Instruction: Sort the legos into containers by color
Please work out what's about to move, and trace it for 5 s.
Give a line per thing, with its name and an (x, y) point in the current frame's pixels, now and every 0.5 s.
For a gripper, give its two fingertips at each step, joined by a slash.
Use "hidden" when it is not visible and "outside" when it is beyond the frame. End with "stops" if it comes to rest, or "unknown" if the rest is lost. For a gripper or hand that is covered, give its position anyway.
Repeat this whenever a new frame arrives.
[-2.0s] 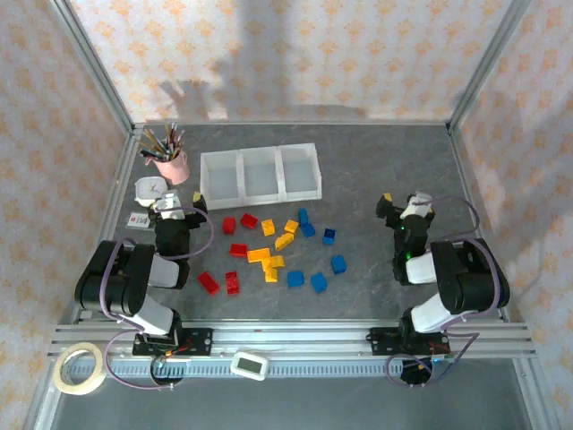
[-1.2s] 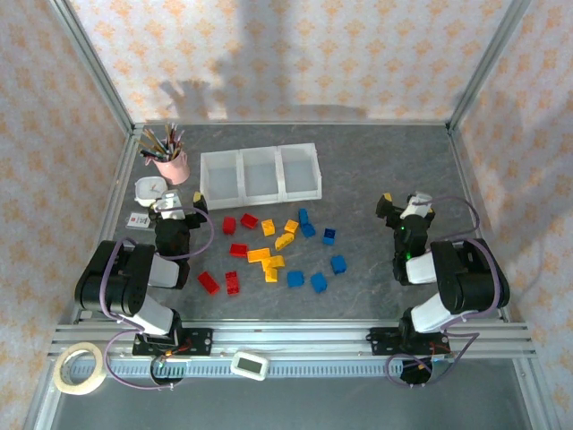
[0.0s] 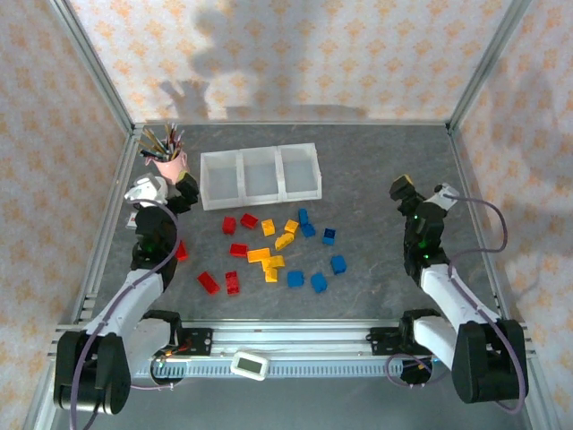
small red lego brick: (228, 225) (228, 225) (228, 225) hidden hidden hidden hidden hidden hidden (231, 182) hidden
robot's left gripper: (152, 184)/(182, 172) (169, 206)/(193, 191) (206, 224)/(232, 215) (220, 227)/(245, 222) (220, 227)/(240, 224) (220, 225)/(230, 223) (221, 218)/(227, 216) (222, 179)/(228, 177) (215, 171)/(227, 167) (210, 173)/(227, 167) (231, 216)/(252, 208)
robot's right gripper: (406, 178)/(431, 197) (384, 192)/(407, 209) (328, 210)/(355, 216) (298, 229)/(325, 229) (298, 227)/(325, 227) (299, 225)/(326, 226) (295, 216)/(323, 216) (289, 207)/(317, 208) (286, 203)/(314, 203) (287, 202)/(316, 201) (297, 223)/(324, 223)

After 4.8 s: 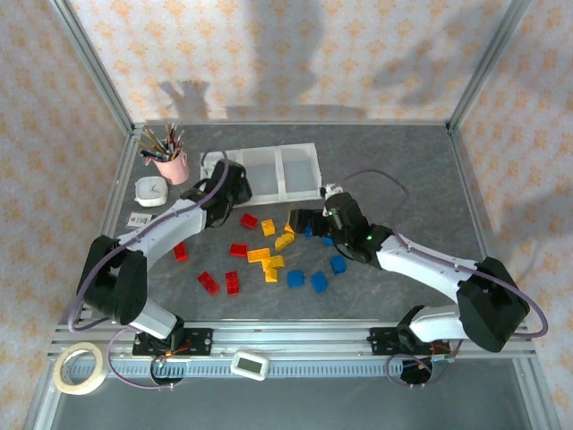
robot's left gripper: (221, 193)/(241, 186) (239, 222)/(259, 213) (236, 224)/(256, 212) (239, 223)/(255, 213) (241, 219)/(250, 213) (241, 215)/(248, 211) (226, 193)/(233, 190) (214, 174)/(222, 171) (209, 172)/(226, 167) (221, 209)/(243, 205) (226, 242)/(249, 240)
robot's right gripper: (294, 214)/(322, 213) (295, 220)/(322, 220) (294, 220)/(321, 220) (294, 222)/(321, 222) (293, 223)/(320, 223) (293, 223)/(320, 222) (283, 215)/(309, 214) (275, 207)/(301, 207) (272, 205)/(299, 205) (272, 219)/(299, 217) (272, 243)/(298, 237)

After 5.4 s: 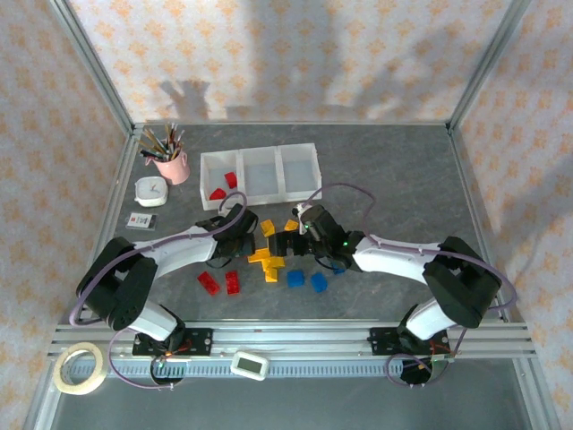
robot's left gripper: (229, 247)/(247, 245) (231, 244)/(244, 243) (221, 209)/(234, 205) (206, 179)/(218, 173) (203, 166)/(221, 159) (191, 191)/(212, 182) (171, 244)/(195, 228) (174, 256)/(193, 242) (182, 253)/(191, 246) (186, 240)/(193, 236) (218, 199)/(226, 196)
robot's right gripper: (272, 242)/(298, 237) (272, 239)/(298, 234) (272, 226)/(300, 225) (272, 212)/(300, 212) (269, 206)/(297, 205) (264, 224)/(291, 218) (249, 257)/(275, 245) (247, 257)/(273, 246) (246, 257)/(272, 246) (248, 248)/(275, 238) (265, 221)/(293, 216)

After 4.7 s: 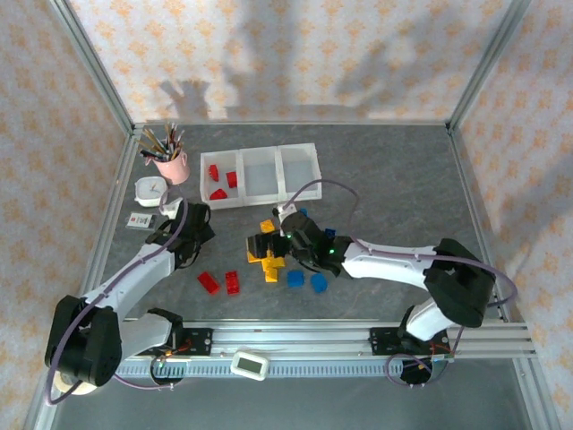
long red lego brick: (232, 282) (232, 282) (232, 282) (232, 282) (232, 282) (232, 282) (232, 282) (232, 282) (230, 261) (228, 232) (228, 203)
robot's left gripper: (193, 231)/(200, 227) (223, 191)/(231, 188) (218, 166)/(225, 163) (215, 167)/(228, 162) (210, 180)/(227, 174) (216, 239)/(235, 234) (221, 270)/(240, 267) (226, 276)/(240, 273) (228, 273)/(237, 272) (216, 212)/(223, 209) (214, 177)/(221, 175)
robot's right gripper: (252, 239)/(279, 230) (269, 216)/(298, 213) (278, 213)/(306, 211) (274, 209)/(302, 205) (272, 219)/(299, 212) (270, 255)/(297, 244) (269, 265)/(295, 254) (269, 263)/(295, 252) (270, 261)/(296, 251) (274, 227)/(301, 222) (276, 220)/(304, 217)

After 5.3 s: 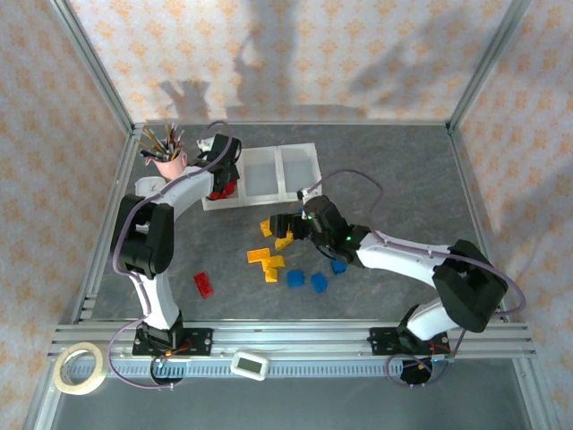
long red lego brick: (203, 285) (203, 285) (203, 285) (203, 286) (205, 288) (209, 290) (212, 289) (217, 270) (220, 231) hidden hidden
robot's left gripper: (211, 174)/(225, 169) (202, 186)/(220, 180) (196, 231)/(219, 223) (194, 267)/(217, 255) (192, 279)/(214, 266) (194, 282)/(217, 270) (203, 285)/(218, 278) (211, 269)/(219, 266) (212, 205)/(219, 202) (214, 167)/(223, 164) (207, 164)/(225, 157)
robot's right gripper: (274, 219)/(302, 215) (267, 227)/(294, 219) (260, 251)/(285, 238) (259, 265)/(284, 252) (260, 265)/(285, 253) (260, 266)/(285, 253) (260, 266)/(285, 254) (262, 260)/(288, 250) (277, 226)/(305, 223) (283, 220)/(311, 218) (285, 217)/(314, 215)

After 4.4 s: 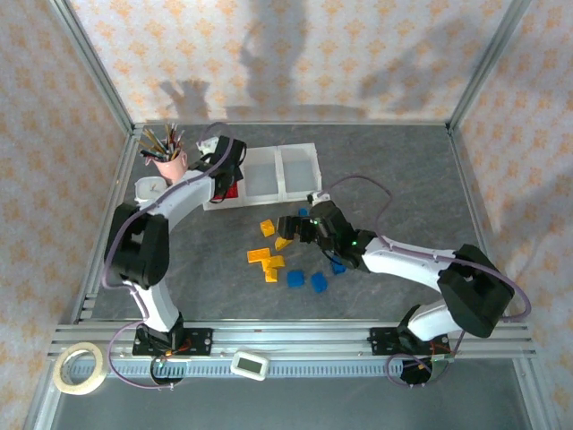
robot's left gripper: (217, 173)/(224, 170) (208, 166)/(225, 160) (228, 186)/(250, 181) (253, 228)/(275, 223) (255, 234)/(275, 227) (262, 227)/(271, 224) (258, 214)/(266, 212) (250, 161)/(258, 158) (250, 168)/(265, 165) (253, 169)/(273, 165) (269, 210)/(289, 212)
robot's right gripper: (283, 221)/(311, 219) (284, 218)/(313, 217) (293, 226)/(321, 225) (303, 237)/(330, 237) (302, 234)/(330, 234) (302, 233)/(330, 233) (302, 229)/(329, 229) (308, 205)/(335, 209) (310, 203)/(337, 208) (311, 204)/(338, 209) (317, 226)/(343, 231)

